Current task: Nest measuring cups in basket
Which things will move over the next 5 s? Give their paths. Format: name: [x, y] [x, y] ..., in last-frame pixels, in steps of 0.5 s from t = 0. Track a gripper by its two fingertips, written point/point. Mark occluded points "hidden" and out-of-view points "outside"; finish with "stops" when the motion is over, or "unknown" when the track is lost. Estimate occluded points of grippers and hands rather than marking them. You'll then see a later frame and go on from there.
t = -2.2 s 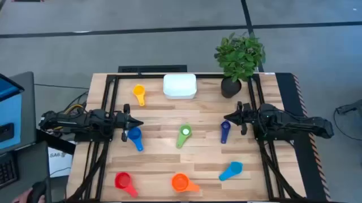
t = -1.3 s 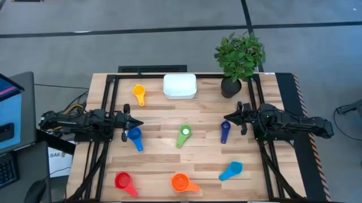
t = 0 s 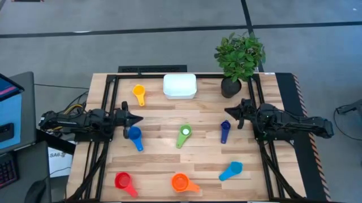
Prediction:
robot's left gripper: [143, 117]/[143, 117] [142, 111]/[142, 111] [141, 105]/[143, 108] [145, 104]/[148, 107] [141, 116]/[143, 119] [149, 138]/[150, 142] [165, 151]/[165, 157] [167, 145]/[167, 151] [165, 143]/[165, 149] [165, 141]/[166, 146] [165, 140]/[166, 146]
robot's right gripper: [224, 109]/[225, 109] [220, 108]/[221, 107] [217, 105]/[218, 102] [212, 104]/[214, 102] [210, 107]/[211, 104] [207, 110]/[209, 107] [203, 119]/[205, 115] [206, 117]/[208, 114] [207, 112]/[209, 109] [207, 109]/[209, 106] [206, 112]/[208, 110]

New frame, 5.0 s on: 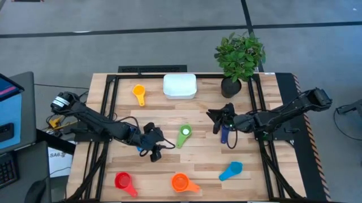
orange measuring cup: [184, 183] [184, 183] [184, 183] [184, 183] [184, 183] [184, 183] [184, 183] [184, 183] [183, 182] [183, 182] [176, 179]
robot's left gripper: [165, 140]/[166, 146] [166, 141]/[167, 146] [169, 145]/[170, 151] [174, 157]/[175, 162] [178, 164]/[179, 170] [178, 164]/[179, 170] [179, 165]/[179, 171] [180, 168]/[180, 174] [180, 169]/[180, 175] [180, 168]/[180, 174] [175, 170]/[175, 171]
robot's right gripper: [206, 112]/[208, 110] [206, 113]/[208, 110] [206, 115]/[208, 113] [205, 122]/[207, 120] [205, 132]/[207, 129] [206, 134]/[207, 131] [206, 134]/[207, 131] [206, 135]/[207, 132] [206, 135]/[207, 132] [204, 141]/[205, 137] [197, 145]/[198, 142]

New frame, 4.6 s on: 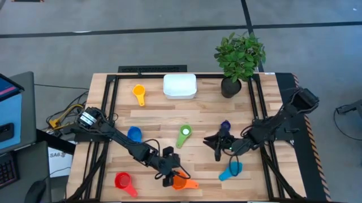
orange measuring cup: [183, 182] [175, 179] [165, 179] [155, 178] [145, 178] [144, 174] stops
red measuring cup: [126, 184] [126, 184] [126, 184] [126, 184] [126, 184] [126, 184] [126, 184] [125, 184] [125, 184] [129, 177] [138, 170]
robot's left gripper: [180, 168]/[180, 174] [174, 171]/[174, 171] [150, 166]/[150, 166] [151, 169]/[151, 169] [148, 168]/[147, 169] [148, 162]/[146, 167] [132, 161]/[132, 167] [125, 169]/[126, 175] [122, 173]/[122, 176] [121, 171]/[121, 171] [134, 162]/[134, 162]
robot's right gripper: [202, 142]/[204, 139] [197, 146]/[198, 142] [197, 145]/[198, 141] [196, 143]/[198, 139] [196, 143]/[198, 140] [196, 143]/[198, 140] [194, 138]/[196, 135] stops

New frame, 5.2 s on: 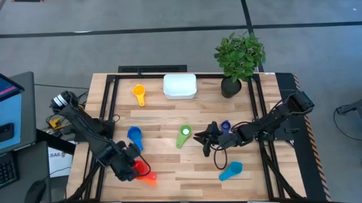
robot's left gripper: [135, 164]/[135, 164] [136, 166]/[136, 166] [135, 164]/[136, 167] [148, 155]/[149, 159] [162, 169]/[162, 173] [156, 178]/[155, 181] [156, 158]/[156, 162] [141, 133]/[143, 136] [128, 126]/[131, 130] [129, 127]/[133, 130] [131, 129]/[132, 130]
robot's right gripper: [193, 138]/[195, 135] [194, 139]/[195, 136] [194, 140]/[195, 137] [194, 141]/[196, 138] [197, 145]/[198, 141] [196, 143]/[198, 140] [196, 142]/[197, 139] [198, 140]/[200, 137] stops

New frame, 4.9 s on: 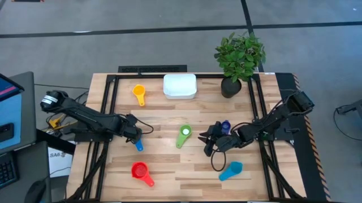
blue measuring cup: [136, 138] [142, 143] [142, 158] [141, 176] stops
robot's left gripper: [130, 128]/[132, 130] [138, 133]/[138, 134] [135, 156]/[135, 156] [136, 169]/[136, 169] [136, 169]/[137, 169] [134, 168]/[137, 170] [146, 185]/[145, 188] [145, 196]/[145, 197] [149, 189]/[149, 189] [153, 184]/[153, 184] [160, 147]/[160, 147]
robot's right gripper: [198, 138]/[200, 135] [198, 139]/[200, 136] [198, 139]/[200, 136] [198, 138]/[199, 134] [197, 139]/[199, 136] [197, 139]/[199, 135] [197, 140]/[198, 137] [197, 144]/[198, 140] [197, 144]/[198, 140] [198, 144]/[199, 140] [206, 141]/[208, 137]

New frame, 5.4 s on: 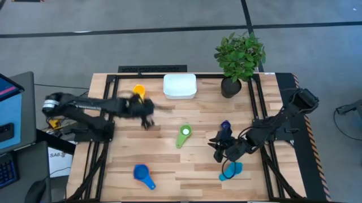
yellow measuring cup: [139, 94] [139, 94] [139, 94] [139, 94] [139, 94] [140, 95] [137, 110] [136, 121] [136, 125] [138, 123] [140, 122]
robot's left gripper: [151, 110]/[151, 110] [137, 86]/[137, 86] [131, 83]/[136, 85] [133, 84]/[137, 86] [135, 86]/[136, 87] [134, 89]/[134, 89] [132, 96]/[132, 96] [132, 115]/[132, 115] [131, 115]/[132, 115] [132, 112]/[135, 114] [135, 117]/[135, 117]
robot's right gripper: [208, 143]/[209, 140] [205, 137]/[207, 135] stops

